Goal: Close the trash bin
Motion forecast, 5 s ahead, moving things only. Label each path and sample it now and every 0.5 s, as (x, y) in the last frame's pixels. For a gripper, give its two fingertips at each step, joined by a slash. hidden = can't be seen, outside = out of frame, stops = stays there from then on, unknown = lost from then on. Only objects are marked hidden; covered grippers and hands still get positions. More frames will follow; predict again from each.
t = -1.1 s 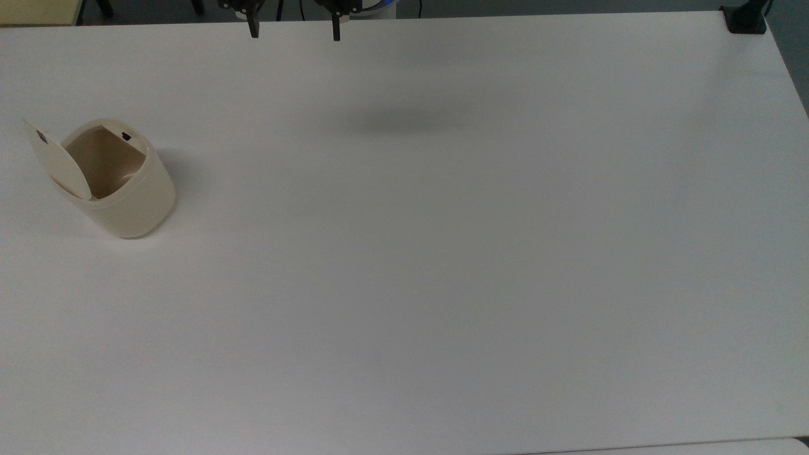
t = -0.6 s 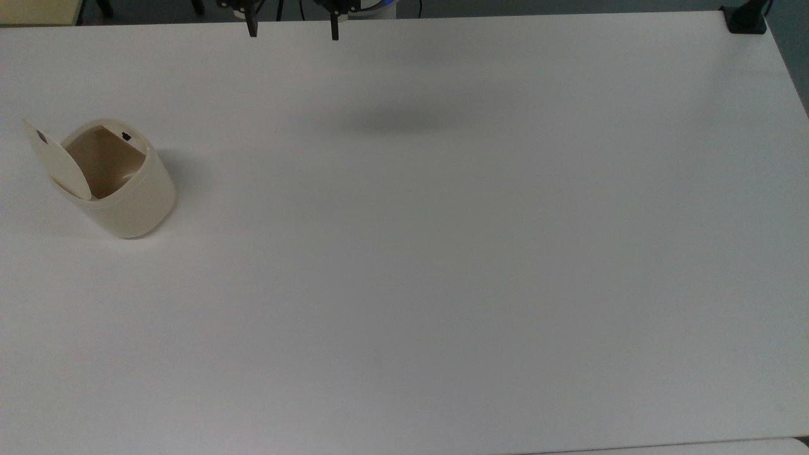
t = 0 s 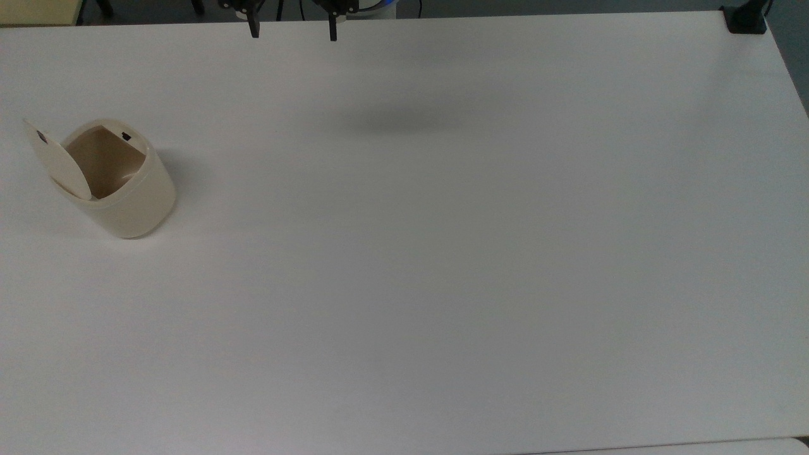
beige trash bin lid: (58, 161) (58, 161) (58, 161) (58, 161) (58, 161) (58, 161) (58, 161) (58, 161) (65, 159) (79, 159) (98, 160)
black robot gripper: (255, 37)/(334, 39) (280, 45)/(311, 45) (292, 45)/(298, 45) (267, 48)/(274, 48) (175, 64)/(182, 66) (63, 98)/(70, 99) (12, 128)/(16, 129) (3, 137)/(8, 137) (27, 135)/(32, 136) (61, 137)/(66, 138) (93, 146)/(98, 147)

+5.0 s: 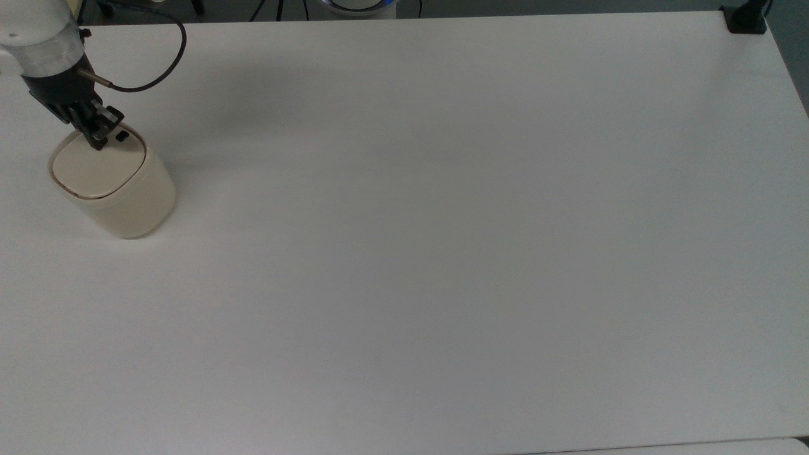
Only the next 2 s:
black robot gripper: (95, 147)/(100, 148) (99, 141)/(104, 143) (156, 120)/(163, 122) (250, 59)/(257, 59) (273, 38)/(311, 38)

